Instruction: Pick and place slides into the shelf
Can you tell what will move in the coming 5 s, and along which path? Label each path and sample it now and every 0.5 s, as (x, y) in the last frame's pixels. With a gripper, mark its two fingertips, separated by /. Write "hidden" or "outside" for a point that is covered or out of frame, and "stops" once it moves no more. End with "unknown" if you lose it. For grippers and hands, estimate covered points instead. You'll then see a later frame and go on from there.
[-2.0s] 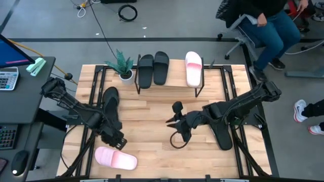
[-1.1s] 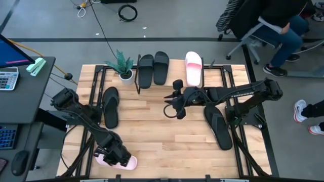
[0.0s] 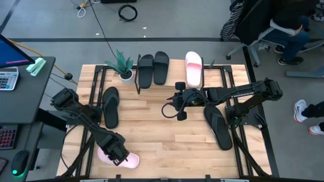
pink slide: (118, 157) (129, 141) (149, 126) (150, 125) (150, 125) (150, 122) (151, 121) (149, 121) (154, 111) (163, 94) (173, 73)
black flip-flop: (111, 107) (112, 104) (116, 95) stops
robot's left gripper: (109, 154)/(112, 157) (122, 133)/(124, 136) (144, 117)/(144, 120) (147, 118)/(147, 120) (149, 123)/(149, 128) (149, 115)/(151, 121) (148, 115)/(149, 119) (146, 111)/(148, 115) (148, 111)/(148, 111) (165, 75)/(165, 76) (176, 59)/(176, 59)
robot's right gripper: (167, 103)/(167, 100) (167, 103)/(166, 100) (167, 103)/(166, 100) (168, 104)/(168, 101) (172, 108)/(172, 105) (173, 112)/(173, 109) (173, 112)/(172, 109) (173, 112)/(173, 109) (185, 101)/(186, 98) (202, 89)/(204, 87) (203, 89)/(205, 86)

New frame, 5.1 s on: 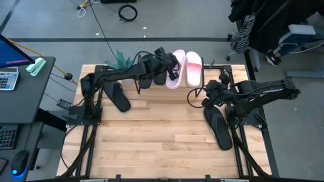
robot's left gripper: (175, 59)/(175, 59) (172, 56)/(173, 57) (172, 55)/(174, 58) (175, 54)/(178, 57) (176, 55)/(179, 58) (175, 55)/(179, 60) (176, 58)/(180, 64) (175, 64)/(179, 70) (136, 96)/(139, 101) (121, 100)/(124, 103) (115, 91)/(120, 94)
robot's right gripper: (203, 89)/(205, 86) (203, 89)/(205, 86) (203, 89)/(205, 86) (203, 89)/(205, 86) (203, 89)/(205, 86) (203, 89)/(205, 86) (203, 90)/(205, 87) (204, 99)/(205, 96) (206, 112)/(208, 110) (203, 112)/(204, 110) (202, 112)/(204, 110)

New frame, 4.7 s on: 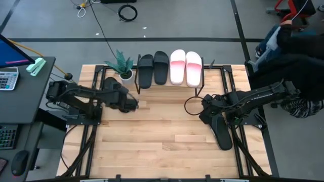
robot's left gripper: (117, 96)/(121, 99) (112, 88)/(118, 91) (112, 85)/(118, 87) (112, 87)/(117, 88) (111, 94)/(115, 94) (111, 95)/(115, 95) (108, 93)/(112, 93) (107, 90)/(111, 90) (110, 87)/(114, 88) (107, 85)/(110, 85) (110, 87)/(111, 87)

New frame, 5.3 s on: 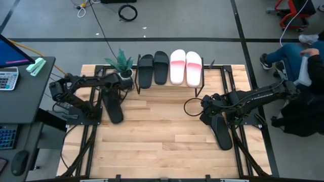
black flip-flop: (112, 103) (133, 121) (151, 111) (151, 109) (152, 107) (152, 107) (152, 106) (151, 101) (151, 93) (151, 88) (151, 87)
robot's left gripper: (109, 96)/(109, 96) (129, 111)/(129, 111) (148, 103)/(148, 103) (147, 95)/(148, 96) (150, 102)/(152, 104) (156, 123)/(156, 124) (159, 127)/(159, 127) (156, 120)/(156, 120) (151, 108)/(151, 108) (150, 102)/(150, 102) (155, 103)/(155, 103)

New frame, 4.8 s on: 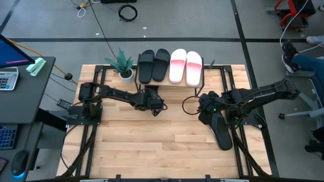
black flip-flop: (218, 127) (218, 127) (218, 127) (218, 127) (218, 127) (218, 128) (218, 128) (217, 128) (216, 127) (215, 126) (204, 129)
robot's right gripper: (197, 111)/(198, 109) (202, 130)/(203, 128) (203, 136)/(204, 134) (217, 139)/(219, 137) (218, 128)/(220, 126) (215, 129)/(217, 127) (216, 128)/(218, 127) (214, 129)/(215, 127) (213, 130)/(215, 129) (210, 126)/(212, 125) (202, 129)/(202, 128)

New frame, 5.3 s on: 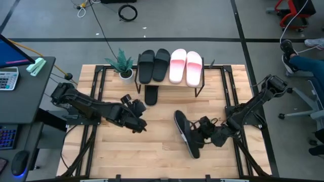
black flip-flop: (187, 134) (174, 122) (172, 108) (171, 107) (173, 107) (172, 105) (171, 103) stops
robot's left gripper: (142, 107)/(143, 108) (140, 109)/(140, 110) (139, 111)/(139, 111) (138, 114)/(138, 114) (138, 114)/(138, 115) (138, 114)/(138, 115) (138, 114)/(138, 114) (137, 117)/(137, 118) stops
robot's right gripper: (189, 133)/(189, 133) (173, 122)/(173, 122) (168, 108)/(168, 108) (168, 107)/(169, 107) (170, 108)/(170, 107) (170, 102)/(171, 102) (169, 103)/(171, 101) (173, 117)/(174, 115) (174, 119)/(174, 119) (175, 121)/(175, 120) (175, 114)/(175, 114)

